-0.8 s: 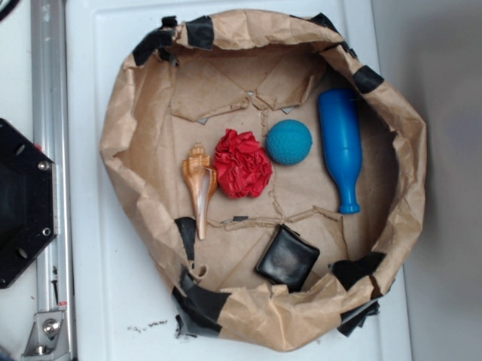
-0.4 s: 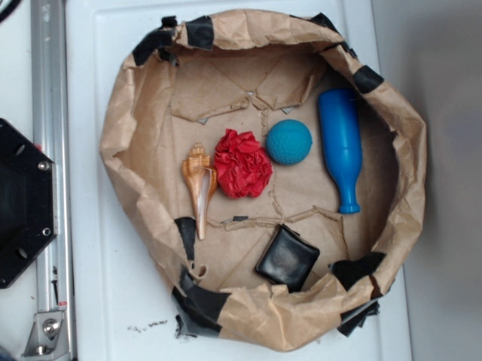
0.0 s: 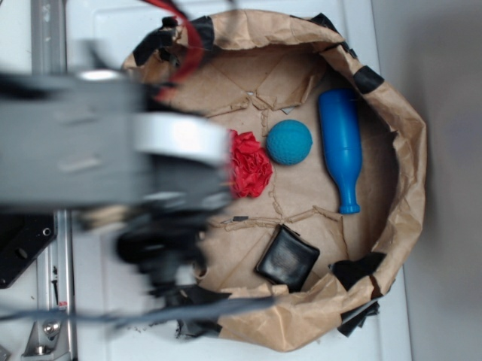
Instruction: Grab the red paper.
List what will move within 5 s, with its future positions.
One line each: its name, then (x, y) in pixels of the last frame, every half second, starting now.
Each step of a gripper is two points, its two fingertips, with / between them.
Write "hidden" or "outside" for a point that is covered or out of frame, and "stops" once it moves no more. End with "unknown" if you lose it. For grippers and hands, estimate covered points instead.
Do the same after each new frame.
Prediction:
crumpled red paper: (242, 164) (246, 162) (240, 158) (220, 152) (207, 153) (196, 157) (185, 160) stops
teal dimpled ball: (288, 142) hidden hidden (258, 125) hidden hidden hidden hidden (255, 158) (246, 153) (238, 149)
orange spiral seashell: hidden hidden hidden (184, 183) (184, 192) (184, 202) (184, 213) stops
black robot gripper: (139, 177)/(203, 173) (203, 167)/(259, 161) (236, 149)/(288, 140) (225, 119)/(279, 105) (224, 122)/(281, 109) (227, 135)/(285, 122) (230, 147)/(290, 135) (233, 165)/(296, 159) (188, 129)/(250, 132) (160, 111)/(217, 120) (166, 124)/(217, 133)

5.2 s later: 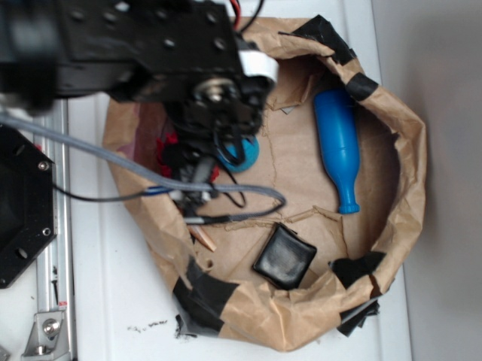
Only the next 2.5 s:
crumpled red paper: (187, 159) (183, 157) (178, 153) (163, 154) (157, 153) (159, 155)
orange spiral seashell: (184, 213) (183, 213) (180, 212) (166, 203) (163, 201) (161, 201)
black robot gripper: (177, 135)/(226, 143) (206, 148)/(255, 150) (202, 143)/(247, 150) (184, 146)/(231, 155) (181, 147)/(227, 156) (184, 150)/(231, 159)

